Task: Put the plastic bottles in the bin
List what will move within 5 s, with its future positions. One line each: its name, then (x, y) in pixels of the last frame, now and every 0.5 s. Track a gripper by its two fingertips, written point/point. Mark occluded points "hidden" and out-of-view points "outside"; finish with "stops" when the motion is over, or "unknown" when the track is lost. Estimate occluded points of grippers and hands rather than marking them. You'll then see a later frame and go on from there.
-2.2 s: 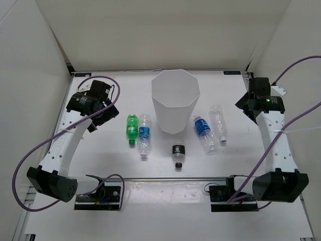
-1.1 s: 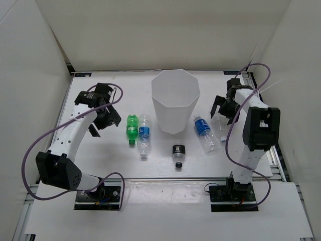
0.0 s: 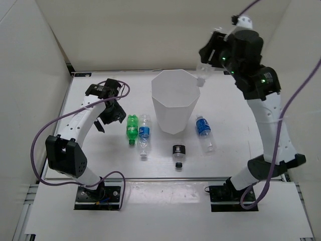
clear unlabeled bottle: (209, 57) (184, 86) hidden hidden hidden hidden hidden hidden (180, 111) (180, 110) (179, 106)
green bottle: (132, 129) (132, 129) (132, 129) (130, 123) (131, 81) (151, 84) (170, 114) hidden hidden hidden hidden
clear bottle with wide blue label: (205, 133) (204, 134) (204, 135) (204, 135) (204, 135) (204, 135) (204, 135) (206, 133) (215, 107) (194, 88) (169, 107)
robot's left gripper: (104, 131)/(119, 123) (114, 122)/(130, 116) (124, 124)/(139, 121) (127, 126)/(137, 124) (114, 73)/(125, 67) (158, 67)/(176, 65) (127, 68)/(147, 64) (118, 99)/(137, 94) (111, 108)/(129, 101) (119, 125)/(135, 118) (131, 128)/(146, 123)
robot's right gripper: (201, 51)/(214, 53) (171, 67)/(192, 66) (187, 71)/(211, 69) (189, 75)/(213, 72) (210, 85)/(233, 88) (222, 100)/(242, 109) (205, 126)/(222, 132) (201, 133)/(212, 137) (212, 106)/(222, 112) (183, 61)/(199, 65) (196, 69)/(214, 74)

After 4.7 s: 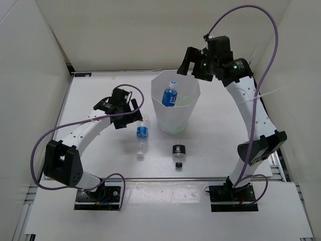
clear unlabeled bottle: (181, 109) (177, 103) (177, 102) (177, 102) (177, 102) (171, 102) (168, 102) stops
clear bottle with wide blue label: (169, 101) (169, 112) (169, 113) stops
clear bottle with narrow blue label: (142, 136) (142, 136) (139, 127) (135, 118) (143, 78) (170, 89) (183, 101) stops
small black-label bottle: (179, 154) (179, 154) (179, 154) (179, 154) (179, 154) (179, 154) (179, 154) (179, 154) (180, 154) (190, 153) (183, 85)
robot's left gripper: (126, 126)/(142, 120) (132, 130)/(147, 126) (133, 132)/(145, 129) (130, 131)/(140, 129) (131, 65)/(143, 60) (157, 69)/(178, 70) (105, 90)/(126, 84) (98, 126)/(117, 119) (89, 133)/(108, 125) (89, 136)/(107, 127) (93, 138)/(111, 131)
robot's right gripper: (179, 71)/(195, 76) (201, 68)/(218, 73) (201, 73)/(218, 79) (201, 75)/(218, 82) (201, 81)/(217, 87) (205, 88)/(221, 95) (193, 141)/(208, 145) (180, 150)/(196, 150) (176, 149)/(191, 150) (187, 153)/(194, 154) (180, 75)/(189, 76)

